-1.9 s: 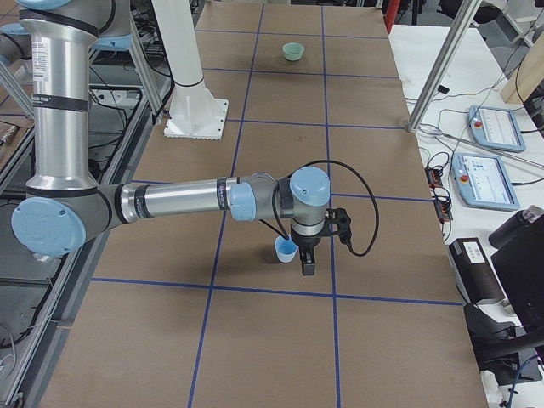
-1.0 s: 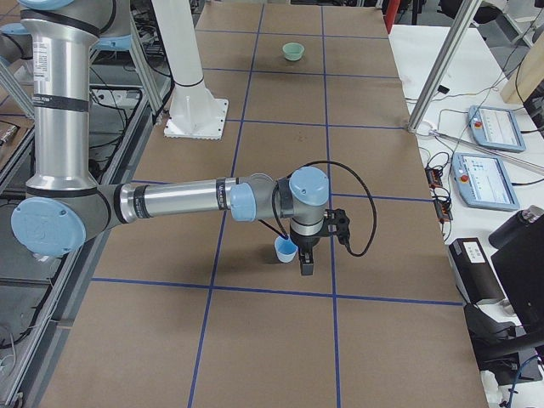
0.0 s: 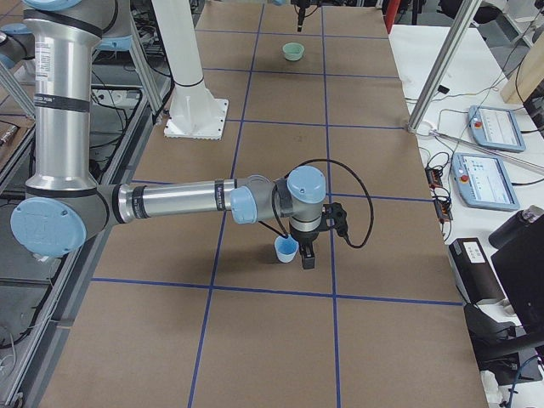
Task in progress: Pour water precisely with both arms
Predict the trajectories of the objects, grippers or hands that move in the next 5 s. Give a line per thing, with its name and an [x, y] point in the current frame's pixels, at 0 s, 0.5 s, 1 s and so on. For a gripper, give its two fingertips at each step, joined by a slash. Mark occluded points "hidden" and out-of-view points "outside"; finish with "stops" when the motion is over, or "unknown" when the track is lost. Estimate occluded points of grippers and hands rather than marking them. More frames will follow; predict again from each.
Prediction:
pale green bowl: [293, 52] [294, 53] [295, 54] [297, 59] [301, 80] [305, 100] [307, 113] [306, 117] stops
robot's left gripper: [299, 32]/[298, 38] [298, 45]/[295, 50] [296, 51]/[295, 54] [297, 56]/[297, 56] [302, 73]/[302, 73] [304, 102]/[304, 102] [304, 115]/[304, 115] stops

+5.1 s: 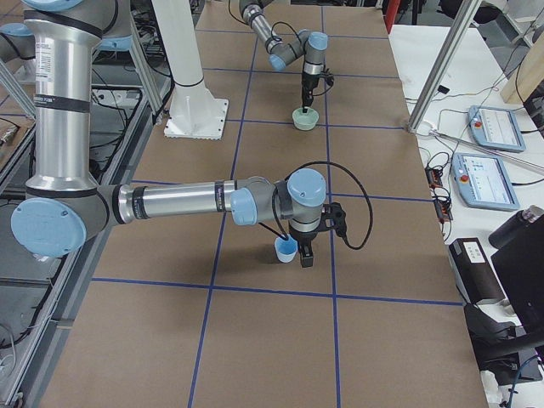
robot's left gripper: [304, 115]/[304, 115] [304, 109]/[306, 115] [305, 91]/[309, 97] [301, 77]/[305, 82] stops
robot's right gripper: [299, 235]/[304, 262] [299, 234]/[305, 261] [295, 225]/[303, 252] [288, 237]/[302, 260] [285, 243]/[300, 264] [285, 237]/[301, 257] [283, 233]/[299, 253] [283, 232]/[299, 252] [282, 233]/[298, 252] [281, 235]/[296, 255] [279, 236]/[295, 256]

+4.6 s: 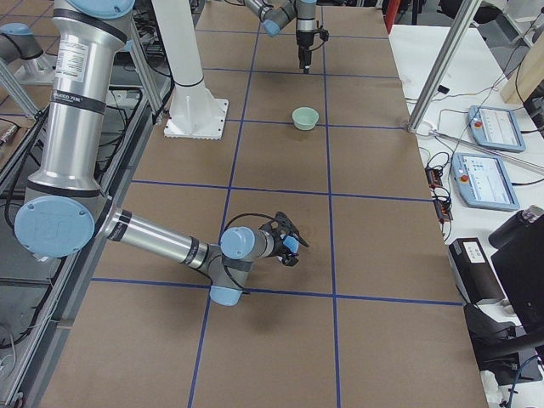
light blue cup: [287, 248] [287, 248] [287, 248] [291, 237] [295, 227] [306, 200] [315, 172] [310, 151] [306, 131] [302, 112] [304, 111]
robot's left gripper: [302, 74]/[305, 78] [301, 73]/[305, 77] [301, 73]/[305, 77] [301, 73]/[305, 77] [302, 72]/[306, 76] [304, 68]/[309, 73] [307, 65]/[310, 70] [311, 58]/[314, 63] [313, 52]/[316, 56] stops
robot's right gripper: [281, 235]/[296, 255] [279, 237]/[295, 256] [281, 238]/[295, 257] [285, 238]/[297, 253] [290, 223]/[302, 236] [306, 187]/[317, 200] [310, 153]/[320, 164] [297, 121]/[307, 128] [297, 114]/[307, 118] [300, 113]/[311, 113] [299, 116]/[312, 113]

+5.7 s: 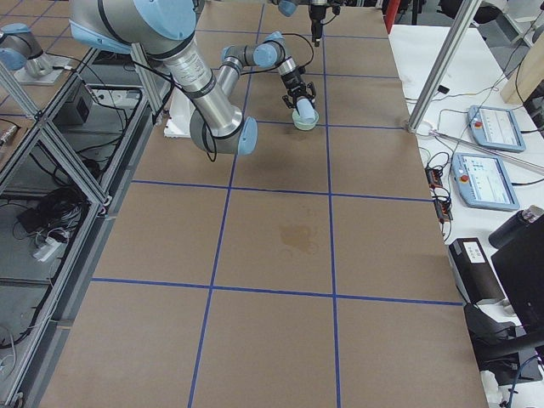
light blue cup: [306, 110] [309, 108] [311, 106] [316, 101] [310, 109] [304, 117] [303, 130] [303, 153] [303, 181] [299, 202] [295, 204]
robot's right gripper: [300, 116]/[313, 110] [303, 116]/[315, 108] [306, 113]/[318, 104] [310, 110]/[322, 101] [310, 110]/[321, 100] [303, 117]/[314, 113] [301, 129]/[309, 133] [305, 152]/[310, 160] [303, 176]/[306, 189] [300, 198]/[303, 213] [295, 198]/[298, 213]

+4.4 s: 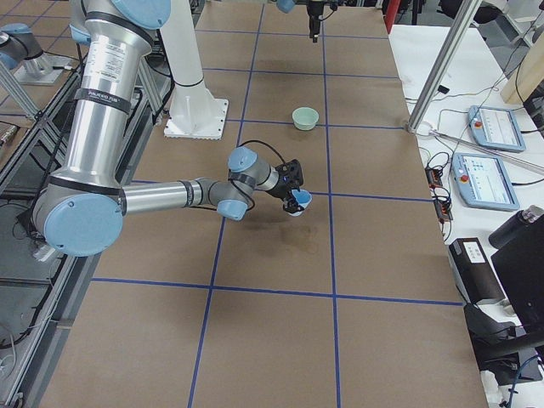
light blue cup: [299, 202] [295, 204] [291, 205] [288, 207] [285, 209] stops
robot's left gripper: [311, 44]/[314, 48] [311, 44]/[314, 48] [311, 44]/[314, 48] [311, 44]/[314, 48] [311, 44]/[314, 48] [312, 47]/[315, 51] [310, 60]/[313, 65] [307, 81]/[311, 87] [305, 96]/[309, 104] [302, 107]/[304, 115] [301, 113]/[302, 115]
robot's right gripper: [300, 197]/[302, 212] [297, 199]/[299, 213] [291, 199]/[294, 213] [290, 200]/[292, 214] [287, 201]/[290, 217] [282, 199]/[286, 219] [280, 192]/[284, 213] [288, 195]/[292, 218] [301, 200]/[306, 224] [305, 206]/[312, 232] [303, 212]/[311, 239]

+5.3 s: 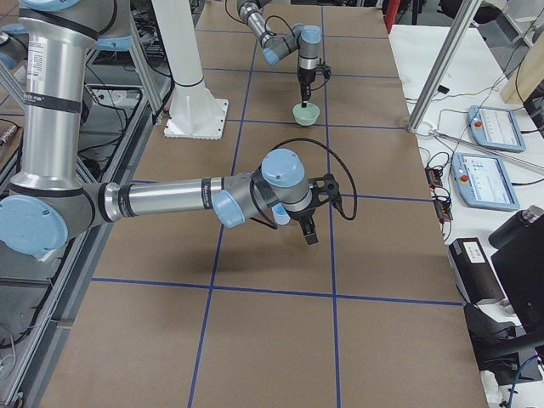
pale green bowl: [306, 114] [306, 88] [305, 62] [305, 49] stops
robot's left gripper: [304, 111]/[304, 111] [309, 81]/[309, 81] [306, 56]/[306, 56] [305, 45]/[305, 45] [304, 44]/[304, 44] [311, 31]/[309, 36] [317, 2]/[314, 8] outside outside outside outside
robot's right gripper: [306, 211]/[314, 238] [311, 207]/[318, 235] [313, 206]/[319, 234] [312, 206]/[318, 234] [312, 205]/[318, 234] [314, 204]/[320, 232] [313, 205]/[318, 233] [314, 205]/[319, 233] [311, 211]/[316, 238] [309, 214]/[312, 241] [305, 221]/[307, 249]

